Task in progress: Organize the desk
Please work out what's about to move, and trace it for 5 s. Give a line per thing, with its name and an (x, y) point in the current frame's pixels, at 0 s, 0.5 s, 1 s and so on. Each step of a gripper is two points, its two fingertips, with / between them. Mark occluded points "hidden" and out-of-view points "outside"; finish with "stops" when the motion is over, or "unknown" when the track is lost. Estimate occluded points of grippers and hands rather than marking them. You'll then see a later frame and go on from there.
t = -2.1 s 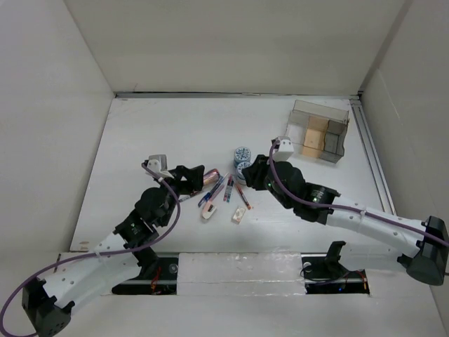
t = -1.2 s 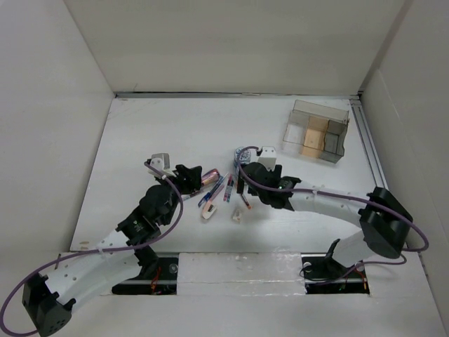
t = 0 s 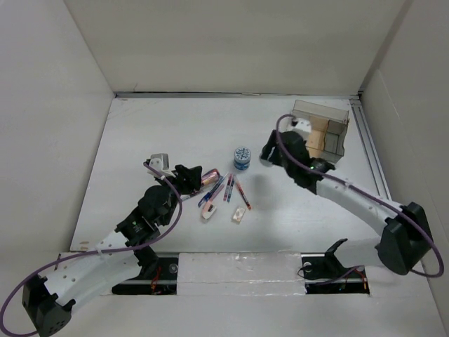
blue jar with patterned lid: (268, 157) (312, 134) (334, 126) (336, 130) (335, 136) hidden (335, 136) stops
blue jar with patterned lid: (242, 158) (242, 158) (242, 158) (242, 158) (242, 158) (242, 158) (242, 158) (242, 158) (269, 153) (304, 147) (334, 141)
robot's right gripper: (265, 148)/(281, 153) (335, 111)/(345, 125) (341, 112)/(351, 124) (337, 122)/(346, 135) (338, 108)/(351, 126) (270, 121)/(285, 130) (231, 159)/(253, 161) (235, 149)/(250, 151) (262, 130)/(277, 136) (337, 127)/(346, 141) (343, 127)/(351, 141)

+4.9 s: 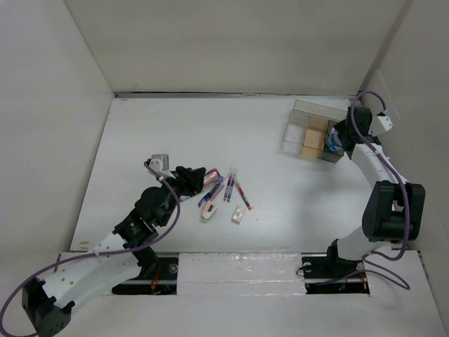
robot's left gripper: (191, 167)/(203, 167) (191, 168)/(204, 167) (191, 168)/(204, 167) (191, 168)/(204, 167) (190, 168)/(202, 167) (176, 165)/(187, 163) (180, 167)/(192, 164) (179, 167)/(190, 164) (161, 170)/(170, 166) (163, 171)/(173, 166) (154, 172)/(162, 167)
robot's right gripper: (343, 127)/(351, 142) (343, 127)/(351, 141) (343, 126)/(351, 142) (341, 128)/(350, 144) (287, 125)/(287, 125) (236, 174)/(247, 174) (229, 209)/(244, 206) (216, 191)/(234, 187) (203, 188)/(222, 177) (202, 186)/(219, 172) (203, 181)/(220, 165)

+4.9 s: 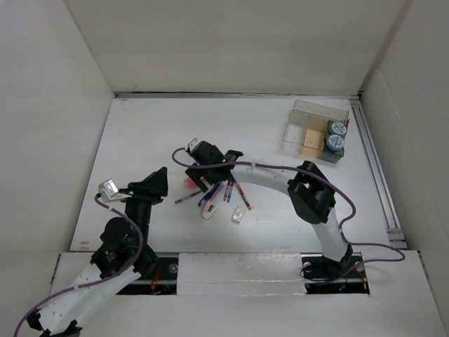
clear tube with pink cap: (200, 180) (199, 179) (200, 180) (204, 166) (208, 152) (220, 138) (235, 122) (285, 106) (294, 124) (291, 133) (292, 133)
robot's left gripper: (156, 171)/(164, 167) (152, 173)/(160, 168) (152, 173)/(160, 168) (152, 173)/(160, 168) (155, 173)/(164, 168) (157, 172)/(165, 167) (161, 171)/(170, 167) (171, 171)/(182, 167) stops
robot's right gripper: (204, 184)/(220, 169) (201, 182)/(215, 166) (200, 185)/(212, 168) (214, 170)/(222, 163) (207, 164)/(222, 154) (205, 158)/(214, 153) (226, 129)/(236, 129) (290, 114)/(299, 120) (293, 123)/(302, 130) (294, 119)/(307, 127) (245, 182)/(246, 182)

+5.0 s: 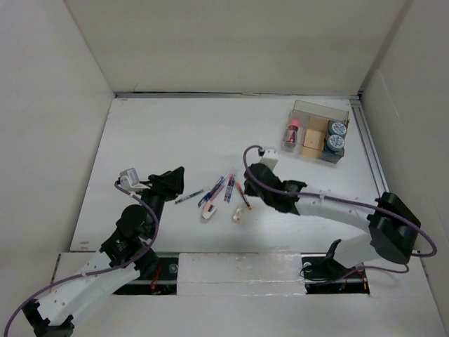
small white box: (239, 215) (239, 215) hidden hidden hidden hidden hidden (314, 134) stops
robot's left gripper: (170, 170)/(181, 167) (172, 170)/(183, 167) (171, 170)/(183, 166) (171, 170)/(182, 166) (172, 170)/(183, 167) (173, 170)/(184, 167) (173, 171)/(186, 167) (161, 172)/(172, 166) stops
robot's right gripper: (245, 182)/(246, 183) (232, 230)/(250, 229) (228, 213)/(242, 214) (232, 215)/(239, 215) (280, 141)/(285, 145) (313, 125)/(318, 131) (309, 119)/(314, 124) (218, 200)/(233, 199) (195, 221)/(216, 217) (203, 208)/(216, 207) (213, 210)/(222, 210)

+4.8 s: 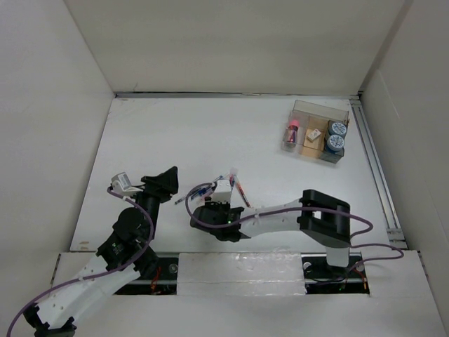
orange pen: (243, 194) (243, 194) (243, 194) (243, 194) (243, 194) (243, 195) (246, 189) (271, 149) (320, 95) (329, 98) (325, 110)
robot's left gripper: (163, 173)/(175, 166) (164, 172)/(176, 166) (168, 172)/(180, 167) (168, 172)/(180, 167) (169, 172)/(181, 167) (170, 171)/(182, 166) (170, 172)/(183, 167) (171, 171)/(183, 167) (187, 172)/(200, 170) (200, 168)/(214, 166) (200, 166)/(213, 165)
robot's right gripper: (209, 211)/(218, 210) (231, 182)/(240, 183) (309, 128)/(315, 134) (311, 126)/(323, 138) (257, 165)/(258, 166) (239, 197)/(250, 197) (244, 200)/(245, 200) (268, 140)/(269, 141) (315, 99)/(315, 100) (320, 98)/(320, 99) (319, 114)/(319, 115)

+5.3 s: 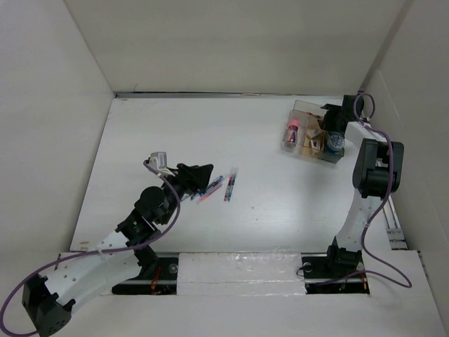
orange pen: (323, 118) (314, 114) stops
teal pen: (232, 186) (232, 186) (232, 186) (232, 186) (231, 185) (231, 185) (231, 185) (233, 184) (244, 171) (268, 142) (319, 110)
robot's left gripper: (198, 165)/(211, 164) (199, 167)/(214, 165) (189, 166)/(203, 162) stops
robot's right gripper: (322, 109)/(319, 120) (290, 109)/(290, 109) (243, 174)/(248, 176) (233, 180)/(240, 181) (234, 184)/(238, 184) (234, 184)/(238, 184) (231, 182)/(235, 182) (232, 183)/(235, 183) (239, 181)/(239, 181) (277, 125)/(277, 125) (318, 109)/(318, 109)

